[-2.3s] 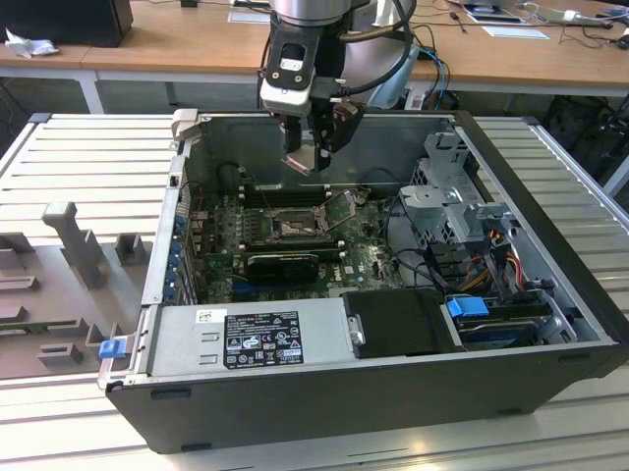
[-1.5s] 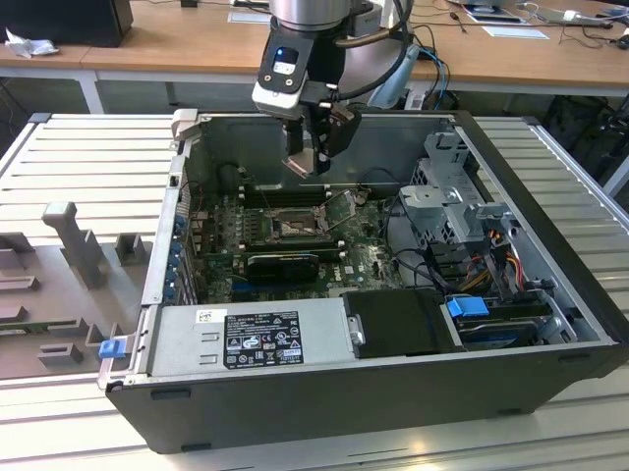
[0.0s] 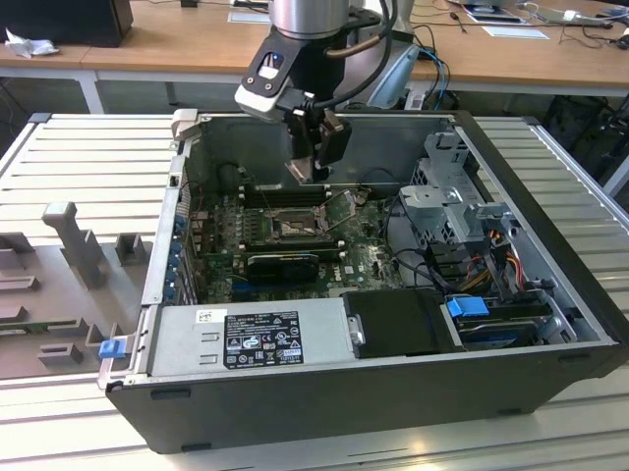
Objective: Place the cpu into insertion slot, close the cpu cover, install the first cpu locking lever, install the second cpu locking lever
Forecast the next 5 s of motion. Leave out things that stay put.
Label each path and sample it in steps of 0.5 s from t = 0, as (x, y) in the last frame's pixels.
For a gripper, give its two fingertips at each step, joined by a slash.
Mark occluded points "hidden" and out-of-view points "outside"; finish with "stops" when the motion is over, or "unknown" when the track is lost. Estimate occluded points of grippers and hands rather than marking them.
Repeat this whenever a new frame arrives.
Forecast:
silver CPU chip: (307, 168) (307, 168) (307, 169) (307, 171) (307, 173) (307, 175) (307, 177) (307, 178) (307, 180) (307, 182) (307, 186)
gripper: (317, 180)/(302, 161) (317, 181)/(302, 162) (317, 182)/(303, 163) (317, 183)/(303, 164) (316, 185)/(303, 166) (316, 187)/(303, 167) (316, 189)/(304, 169) (316, 191)/(304, 171) (315, 193)/(304, 173) (315, 195)/(304, 175) (314, 199)/(304, 178)

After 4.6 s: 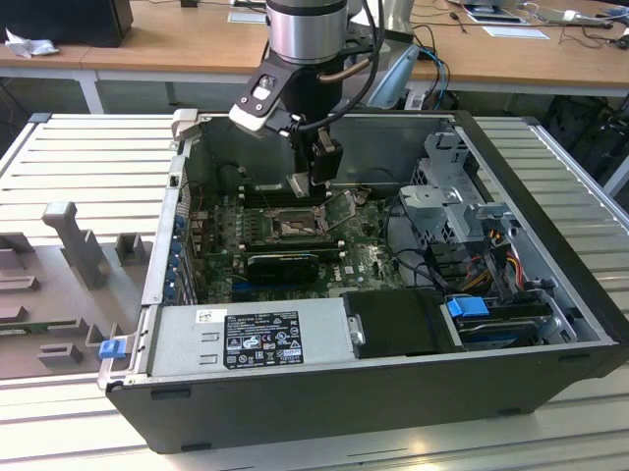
silver CPU chip: (307, 183) (307, 187) (308, 190) (309, 194) (309, 200) (306, 205) (303, 208) (299, 209) (298, 212) stops
gripper: (315, 196)/(304, 175) (314, 199)/(305, 179) (313, 202)/(307, 181) (311, 208)/(308, 187) (310, 213)/(307, 192) (309, 221)/(305, 200) (303, 220)/(300, 200) (299, 221)/(297, 201) (298, 225)/(295, 206) (297, 230)/(295, 210) (297, 232)/(295, 213)

